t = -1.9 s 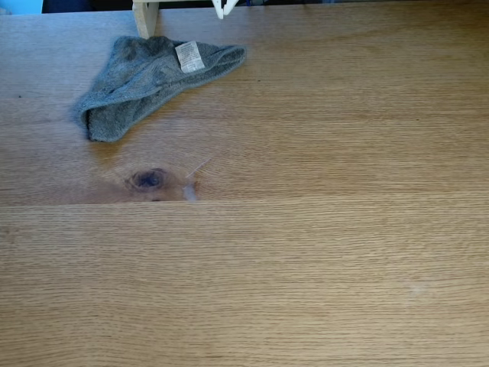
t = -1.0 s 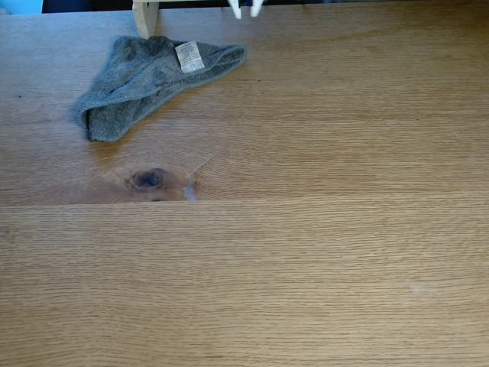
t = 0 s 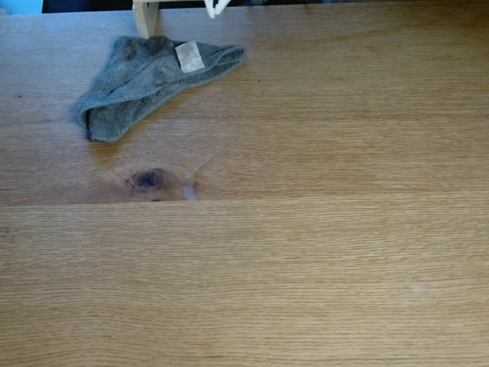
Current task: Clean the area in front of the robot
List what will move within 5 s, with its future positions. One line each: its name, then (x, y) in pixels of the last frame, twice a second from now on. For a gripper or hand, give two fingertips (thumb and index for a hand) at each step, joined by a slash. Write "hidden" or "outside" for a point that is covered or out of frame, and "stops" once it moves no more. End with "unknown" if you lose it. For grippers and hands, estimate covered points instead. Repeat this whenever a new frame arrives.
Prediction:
gray cloth with white tag: (148, 80) (148, 80) (148, 80) (148, 80) (152, 81) (155, 82) (170, 79) (185, 77) (207, 86) (240, 113) (234, 152)
white robot gripper: (212, 18)/(218, 14) (233, 34)/(243, 31) (160, 31)/(227, 33) (85, 59)/(157, 63) (107, 75)/(161, 78) (130, 90)/(165, 92) (151, 79)/(176, 79) (173, 68)/(188, 67) (197, 75)/(207, 73) (224, 108)/(237, 106) (210, 151)/(229, 150)

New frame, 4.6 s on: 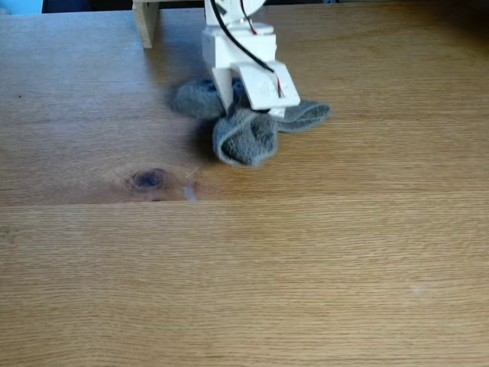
gray cloth with white tag: (246, 119) (230, 160) (215, 202) (194, 177) (190, 179) (196, 210) (168, 190) (213, 155) (224, 196) (174, 157) (113, 93)
white robot gripper: (230, 115)/(243, 113) (205, 161)/(226, 160) (179, 206)/(208, 206) (161, 181)/(187, 180) (158, 180)/(183, 179) (163, 207)/(190, 208) (140, 187)/(163, 188) (190, 155)/(211, 155) (195, 197)/(219, 197) (142, 160)/(167, 159) (79, 97)/(104, 97)
human hand: outside outside (487, 115)/(487, 151) outside outside (474, 103)/(475, 138) outside outside outside outside outside

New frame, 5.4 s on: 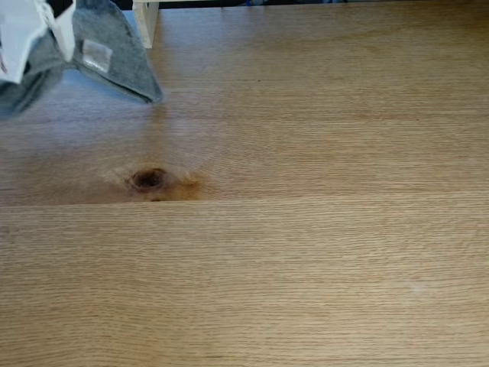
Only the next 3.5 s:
gray cloth with white tag: (78, 57) (100, 76) (115, 84) stops
white robot gripper: (44, 63)/(69, 61) (73, 83)/(100, 83) (60, 58)/(115, 68) (107, 60)/(121, 59) (204, 31)/(211, 28) (235, 11)/(241, 7) (236, 18)/(241, 15) (236, 18)/(241, 15)

